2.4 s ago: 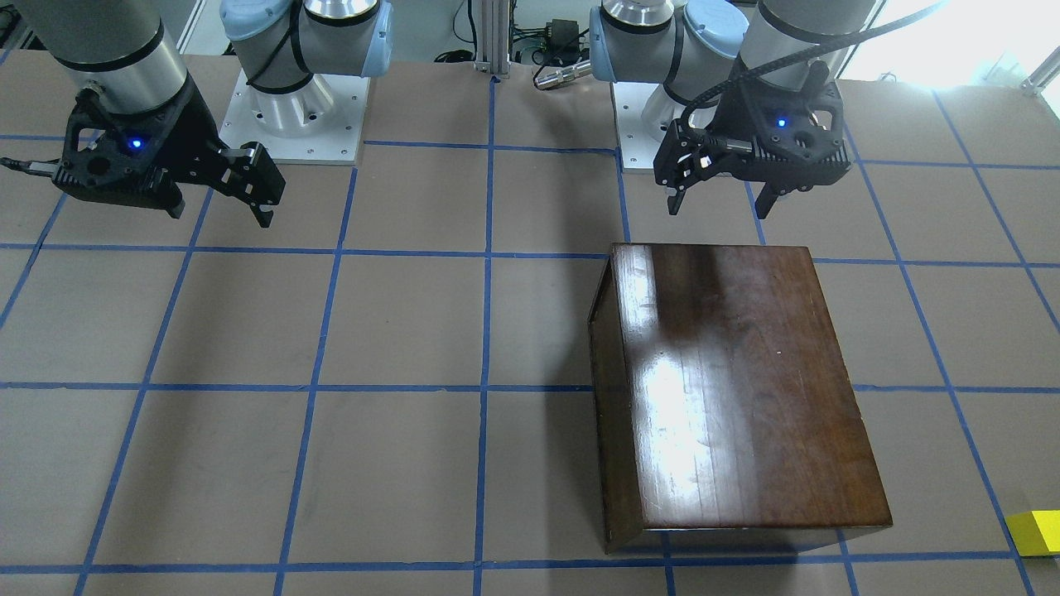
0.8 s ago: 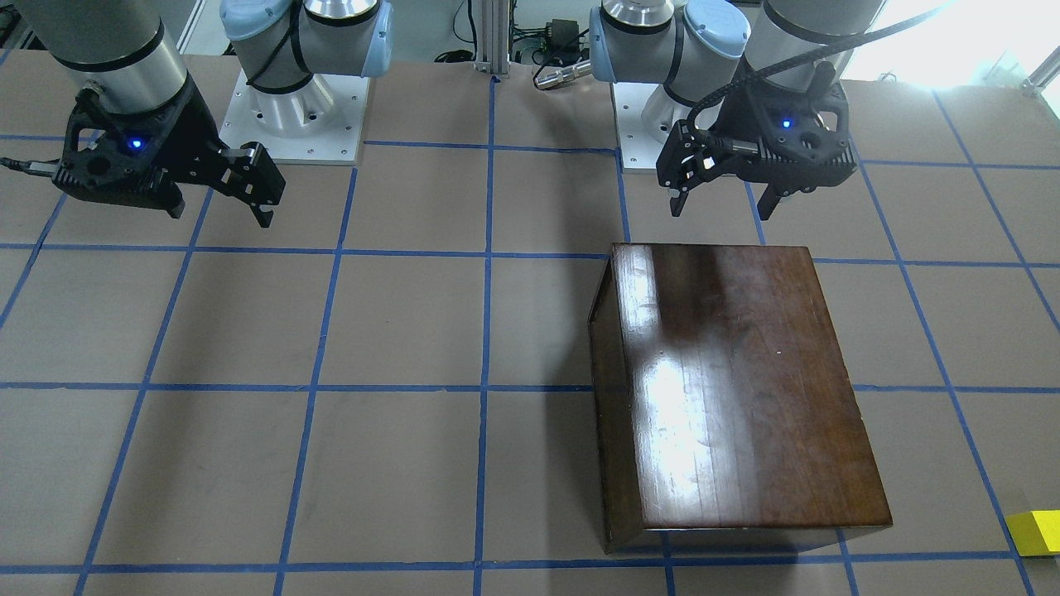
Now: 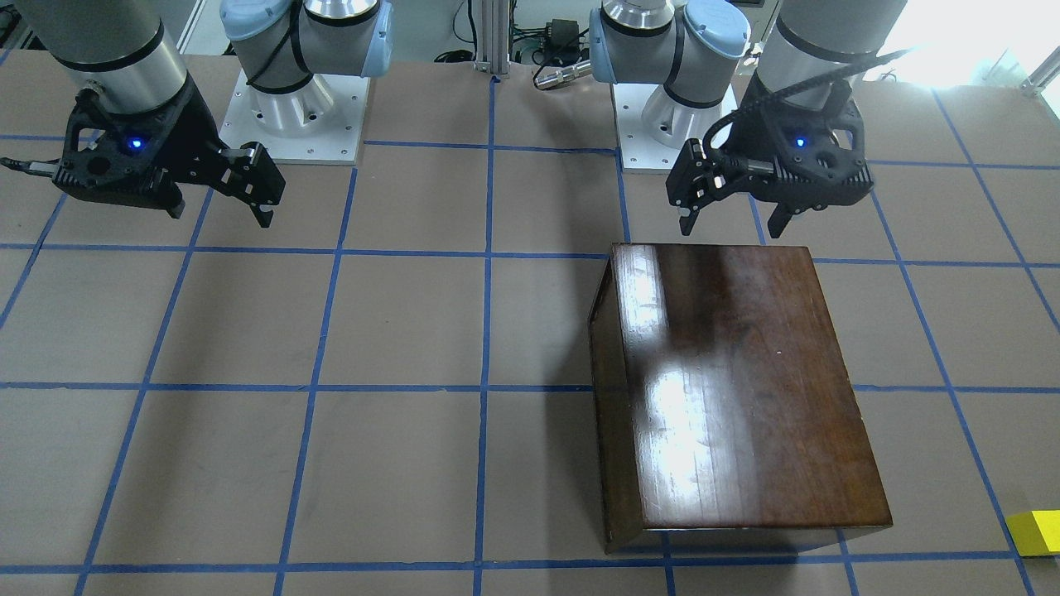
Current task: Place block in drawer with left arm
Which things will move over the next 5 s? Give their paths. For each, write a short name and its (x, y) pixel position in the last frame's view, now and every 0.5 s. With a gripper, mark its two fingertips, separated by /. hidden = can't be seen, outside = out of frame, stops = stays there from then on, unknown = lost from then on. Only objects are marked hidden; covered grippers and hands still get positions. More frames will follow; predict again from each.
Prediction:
robot's left gripper: (766, 233)/(685, 230) (815, 286)/(734, 282) (908, 327)/(829, 320) (941, 355)/(870, 345) (922, 380)/(863, 365) (887, 388)/(837, 374) (871, 392)/(826, 380) (868, 395)/(824, 385) stops

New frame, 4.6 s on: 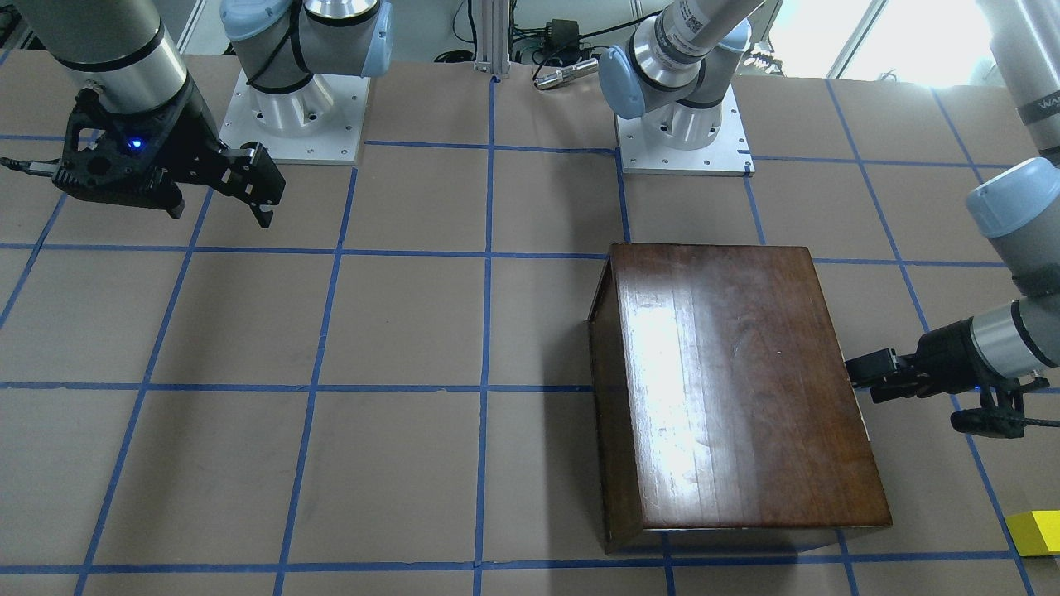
wooden drawer: (735, 394) (745, 394) (755, 394) (766, 394) (778, 394) (789, 394) (799, 393) (808, 393) (817, 393) stops
robot's left gripper: (867, 396)/(825, 388) (866, 398)/(826, 391) (882, 404)/(843, 398) (900, 407)/(862, 401) (919, 412)/(879, 405) (936, 410)/(894, 404) (945, 409)/(902, 403) (960, 402)/(917, 396) (967, 398)/(923, 392) (974, 393)/(928, 388) (975, 393)/(930, 388)

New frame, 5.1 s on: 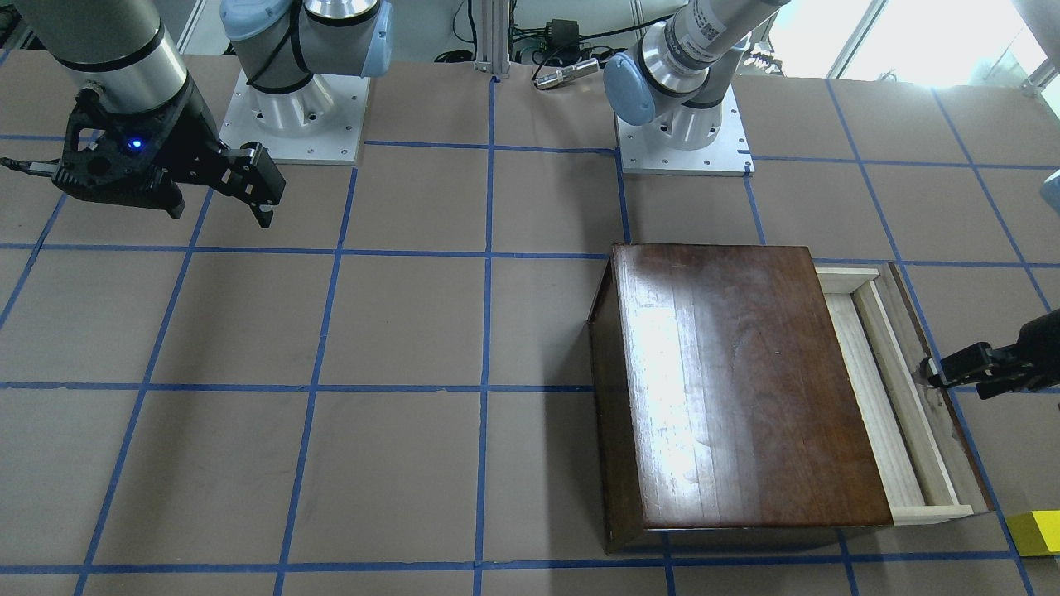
robot's left gripper: (976, 393)/(930, 387) (987, 390)/(942, 386) (989, 391)/(945, 388) (1016, 387)/(969, 385) outside/(1029, 424) outside outside outside/(1048, 534) outside/(1030, 541) outside/(1017, 539) outside/(1024, 541)

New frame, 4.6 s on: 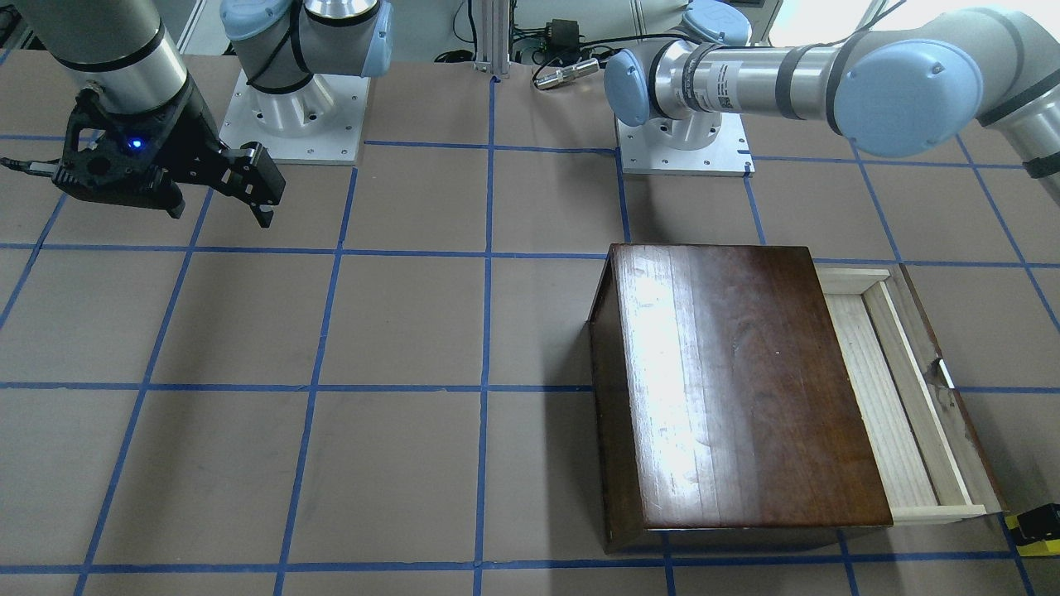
yellow block: (1037, 531) (1044, 528) (1057, 505) (1032, 446) (1006, 387) (973, 344) (917, 359) (887, 367) (880, 369) stops
robot's left gripper: outside/(1017, 539) outside/(1029, 541) outside outside (1055, 376)/(1013, 373) (971, 342)/(931, 341) (924, 364)/(886, 363) (899, 376)/(862, 376) (903, 377)/(857, 377) (931, 364)/(864, 364) (970, 291)/(895, 291)

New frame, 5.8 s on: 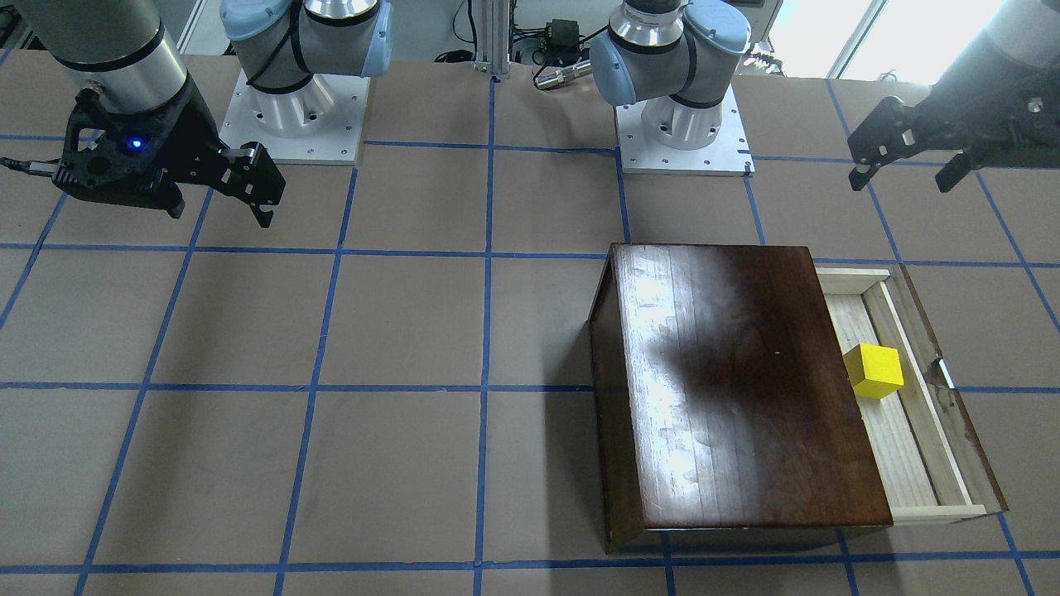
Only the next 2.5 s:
robot's left gripper: (926, 187)/(846, 186) (826, 188)/(744, 185) (794, 195)/(712, 192) (795, 229)/(712, 227) (791, 240)/(708, 240) (775, 239)/(692, 237)

